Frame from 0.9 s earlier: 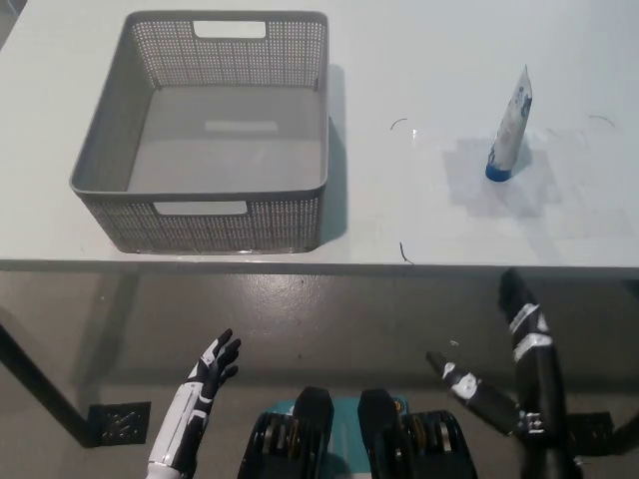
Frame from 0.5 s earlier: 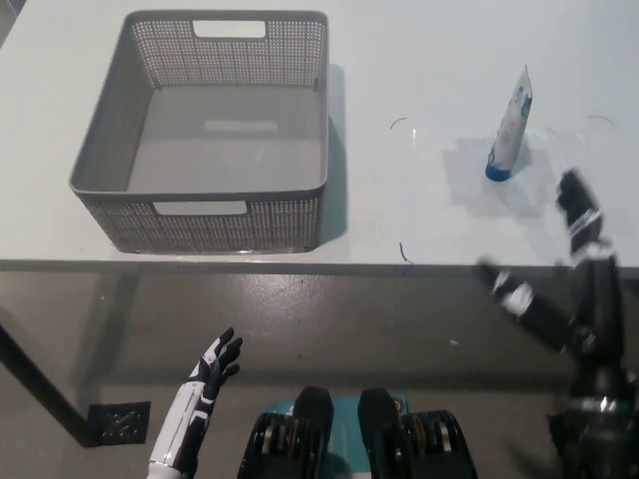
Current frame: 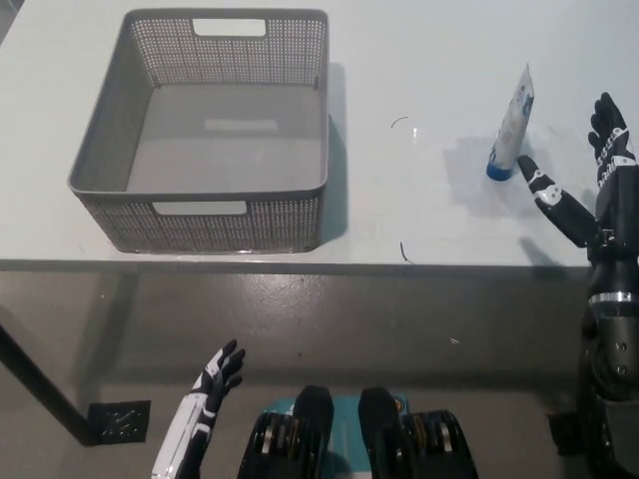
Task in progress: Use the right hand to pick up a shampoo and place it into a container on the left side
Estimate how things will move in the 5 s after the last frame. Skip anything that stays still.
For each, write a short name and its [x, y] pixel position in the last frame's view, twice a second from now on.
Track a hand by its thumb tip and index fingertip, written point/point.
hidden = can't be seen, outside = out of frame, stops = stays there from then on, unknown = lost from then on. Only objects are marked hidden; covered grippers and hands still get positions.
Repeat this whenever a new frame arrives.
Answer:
white shampoo tube with blue cap: [511, 128] [511, 128] [511, 128] [505, 125] [515, 131] [534, 148] [469, 44] [321, 2] [237, 46] [223, 90] [254, 116]
left robot hand: [207, 375]/[235, 340] [208, 391]/[237, 357] [208, 391]/[238, 357] [209, 391]/[239, 357] [209, 388]/[238, 355] [209, 381]/[238, 348] [209, 379]/[238, 345] [210, 378]/[240, 344] [210, 373]/[240, 339] [212, 369]/[242, 336] [215, 369]/[245, 337]
right robot hand: [521, 159]/[606, 94] [500, 137]/[570, 92] [475, 130]/[538, 95] [454, 128]/[518, 106] [500, 123]/[525, 112] [511, 131]/[522, 104] outside outside [175, 45]/[150, 14] [197, 74]/[174, 52] [226, 87]/[206, 73]

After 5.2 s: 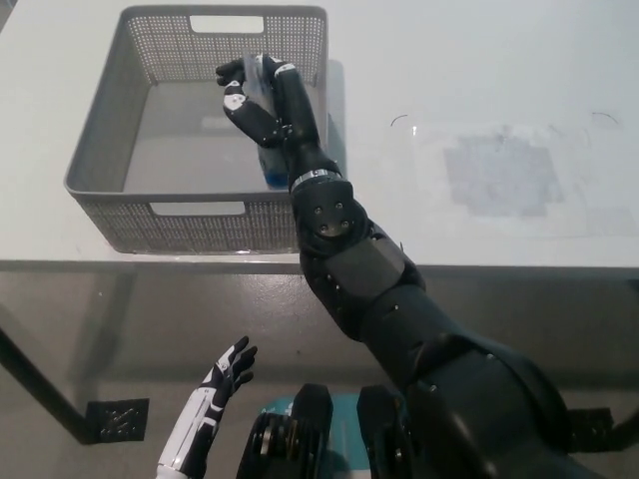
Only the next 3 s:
white shampoo tube with blue cap: [266, 122] [279, 189] stops
right robot hand: [235, 83]/[218, 70] [219, 61]/[265, 18] [214, 0]/[299, 0] [339, 0]/[439, 0] [456, 190]/[541, 93] [440, 377]/[499, 301] [435, 379]/[488, 305]

